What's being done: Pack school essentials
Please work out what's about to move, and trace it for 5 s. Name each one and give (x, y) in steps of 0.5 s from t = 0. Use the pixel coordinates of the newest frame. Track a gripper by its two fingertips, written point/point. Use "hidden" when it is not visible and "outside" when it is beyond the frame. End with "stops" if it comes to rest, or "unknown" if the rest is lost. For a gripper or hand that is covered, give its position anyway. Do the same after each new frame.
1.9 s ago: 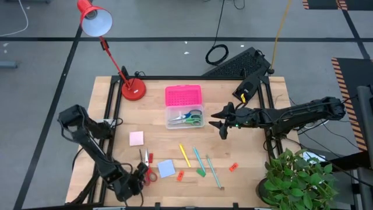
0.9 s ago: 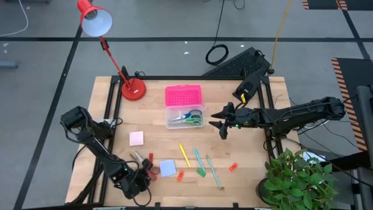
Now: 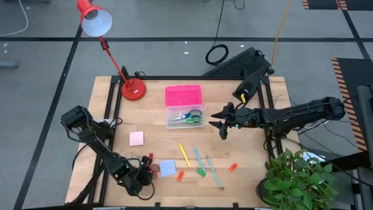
red scissors: (147, 166) (150, 166) (154, 165) (158, 159) (165, 147) (171, 136) (178, 123) (180, 112) stops
blue sticky note pad: (167, 168) (170, 168) (174, 169) (177, 170) stops
robot's left gripper: (153, 174)/(151, 180) (156, 177)/(156, 178) (159, 174)/(158, 177) (164, 169)/(164, 170) (172, 163)/(172, 164) (178, 148)/(178, 149) (187, 131)/(187, 132) (189, 116)/(190, 117) (192, 112)/(193, 113) stops

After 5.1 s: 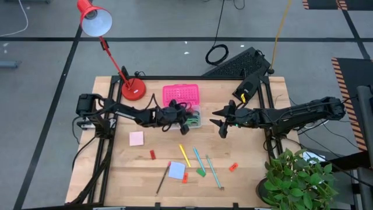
red scissors: (182, 111) (182, 114) (183, 120) stops
robot's left gripper: (192, 114)/(192, 115) (192, 116)/(192, 118) (191, 116)/(192, 118) (190, 117)/(191, 120) (176, 121)/(177, 124) (173, 136)/(174, 140) (172, 140)/(173, 143) stops
robot's right gripper: (210, 119)/(212, 113) (210, 119)/(212, 113) (210, 119)/(212, 113) (210, 120)/(213, 114) (210, 134)/(212, 127) (200, 148)/(200, 141) (204, 152)/(203, 144) (204, 160)/(203, 152) (207, 166)/(204, 159) (203, 163)/(201, 156) (202, 161)/(204, 154)

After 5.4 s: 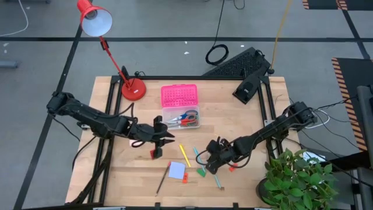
teal pencil: (214, 172) (214, 172) (214, 172) (216, 170) (221, 164) (218, 160) (217, 156) (217, 154) (212, 155) (212, 155) (210, 152)
robot's left gripper: (175, 137)/(175, 140) (175, 133)/(176, 137) (177, 132)/(177, 136) (177, 132)/(177, 136) (177, 132)/(177, 136) (178, 133)/(178, 137) (187, 142)/(186, 153) (199, 143)/(198, 156) (207, 149)/(206, 163) (209, 150)/(209, 159) (209, 154)/(209, 155)
robot's right gripper: (207, 161)/(211, 155) (205, 162)/(208, 157) (205, 162)/(209, 156) (209, 159)/(210, 158) (208, 158)/(209, 158) (201, 158)/(201, 158) (201, 157)/(201, 156) (199, 153)/(199, 152) (195, 155)/(195, 154) stops

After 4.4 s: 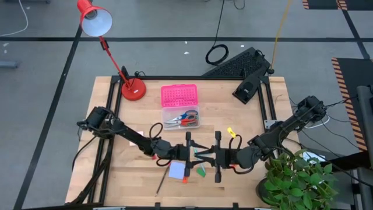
teal pencil: (212, 155) (212, 155) (201, 141) (189, 128) (180, 116) (180, 113) stops
robot's left gripper: (209, 149)/(209, 161) (209, 154)/(209, 155) (200, 145)/(200, 145) (178, 121)/(178, 121) (176, 118)/(176, 119) (173, 114)/(173, 115) (172, 112)/(173, 114) (172, 113)/(173, 115) (177, 119)/(177, 122) (173, 142)/(173, 145) (163, 164)/(164, 173)
robot's right gripper: (195, 155)/(195, 154) (195, 155)/(195, 154) (201, 154)/(202, 146) (208, 152)/(210, 143) stops

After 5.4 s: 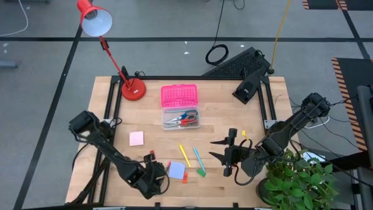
dark pencil with pink eraser: (163, 178) (163, 178) (163, 178) (163, 178) (163, 177) (161, 172) (162, 155) (173, 132) (181, 114) stops
orange eraser: (185, 177) (185, 177) (185, 177) (185, 177) (186, 178) (189, 183) stops
robot's left gripper: (162, 169)/(163, 178) (161, 170)/(163, 177) (164, 171)/(166, 178) (164, 171)/(167, 177) (164, 170)/(165, 174) (163, 168)/(163, 168) (166, 150)/(167, 151) (182, 122)/(182, 123) (185, 113)/(186, 114) (182, 111)/(182, 112) (181, 109)/(183, 114)

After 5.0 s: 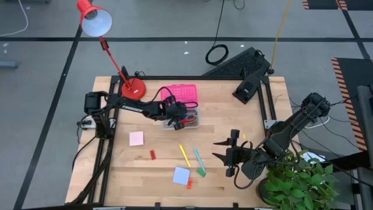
light blue pen: (199, 160) (199, 160) (199, 160) (199, 160) hidden hidden hidden hidden hidden (206, 150) (218, 145)
robot's left gripper: (181, 109)/(183, 114) (183, 113)/(185, 118) (169, 111)/(170, 115) (157, 108)/(159, 112) (158, 109)/(159, 112) (158, 109)/(160, 112) (158, 109)/(160, 112) (159, 109)/(161, 112) (163, 114)/(164, 117) (174, 125)/(175, 129) (195, 136)/(194, 145)
robot's right gripper: (213, 153)/(214, 144) (212, 157)/(214, 149) (204, 159)/(205, 151) (196, 163)/(197, 152) (195, 160)/(198, 151) (199, 160)/(200, 153) (202, 156)/(202, 153) (202, 154)/(202, 153) (200, 151)/(200, 150) (203, 150)/(203, 149) (210, 143)/(210, 142)

